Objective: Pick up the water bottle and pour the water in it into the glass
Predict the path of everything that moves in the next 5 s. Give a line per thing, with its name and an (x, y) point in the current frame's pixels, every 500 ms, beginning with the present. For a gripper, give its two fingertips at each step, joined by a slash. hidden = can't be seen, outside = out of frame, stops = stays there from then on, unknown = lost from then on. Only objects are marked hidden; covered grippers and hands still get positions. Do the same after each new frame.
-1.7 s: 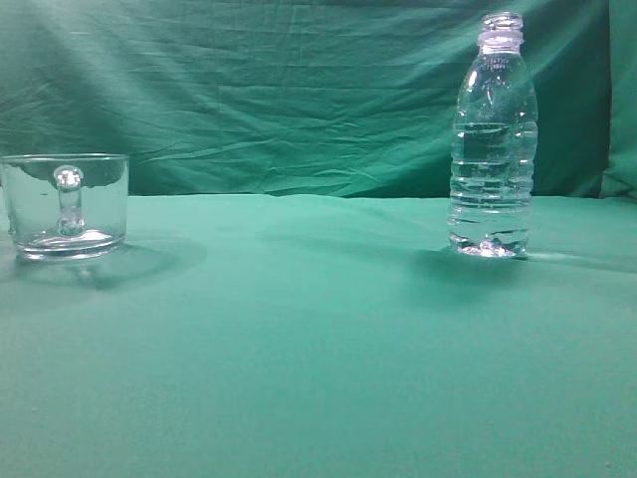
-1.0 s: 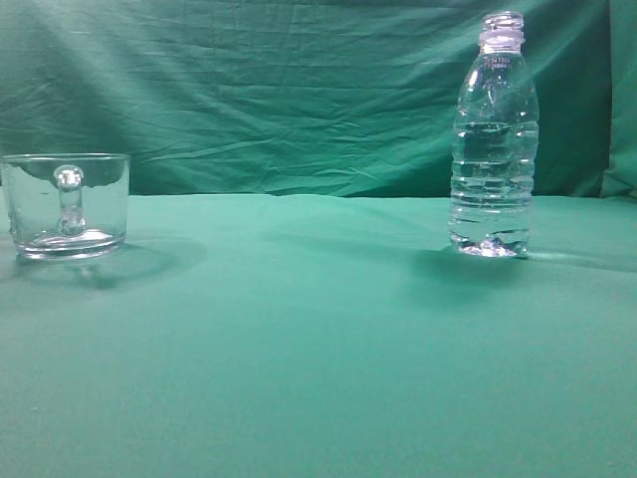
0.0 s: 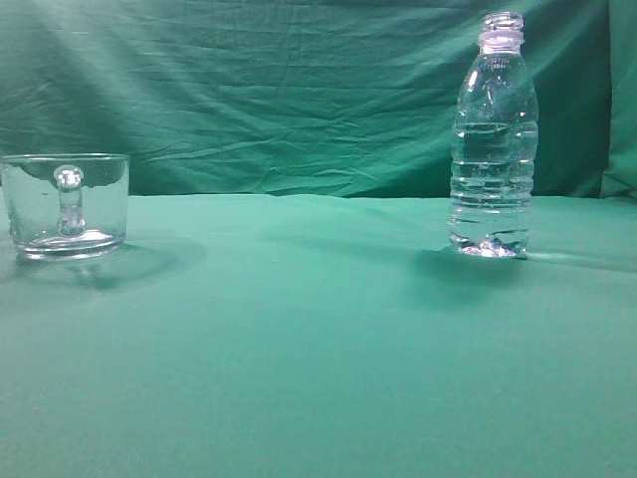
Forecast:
clear plastic water bottle: (494, 139) (494, 139) (494, 139) (494, 139) (493, 139) (491, 139) (488, 130) (473, 74) (413, 31) (322, 70) (231, 110)
robot's right gripper: outside outside (521, 48)/(600, 65) (464, 119)/(534, 131) (448, 143)/(496, 150) (451, 144)/(492, 150) (453, 144)/(488, 150) (442, 123)/(473, 126) (376, 37)/(402, 31) (245, 66)/(269, 55) (191, 141)/(206, 119)

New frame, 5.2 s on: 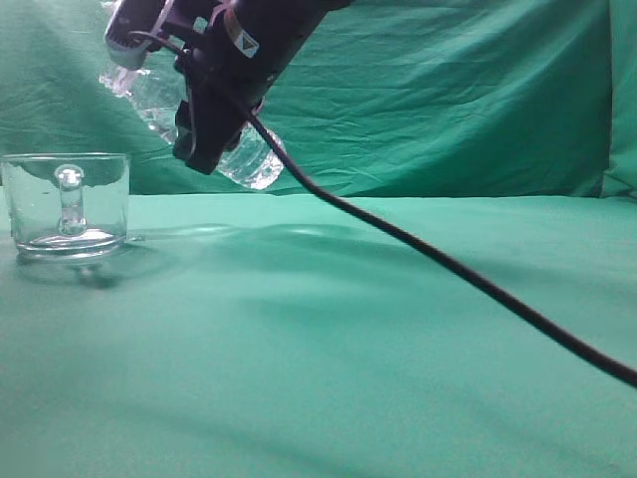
clear plastic water bottle: (194, 125) (189, 125) (184, 121) (184, 116) (185, 113) (184, 120) (200, 10) (394, 0) (595, 50) (545, 73) (477, 4)
robot's right gripper: (189, 150)/(199, 125) (187, 156)/(185, 127) (186, 152)/(179, 122) (186, 144)/(177, 113) (186, 143)/(177, 112) (176, 144)/(183, 118) (157, 30)/(190, 31) outside (555, 32)/(594, 35) (514, 91)/(549, 90) (443, 9)/(472, 11)

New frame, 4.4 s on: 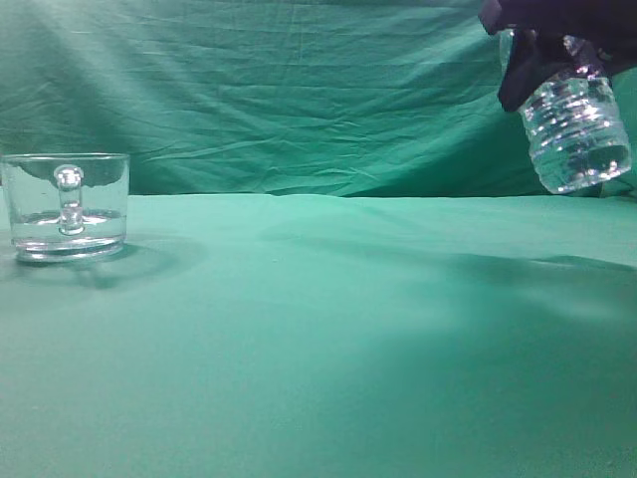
clear plastic water bottle: (553, 82) (482, 7) (463, 0) (490, 9) (500, 42) (487, 99) (479, 124) (473, 133) stops
robot's right gripper: (522, 100)/(559, 98) (450, 19)/(479, 20) outside outside (462, 29)/(488, 32) (442, 117)/(466, 119) (439, 127)/(467, 133) (430, 115)/(474, 127) outside outside outside

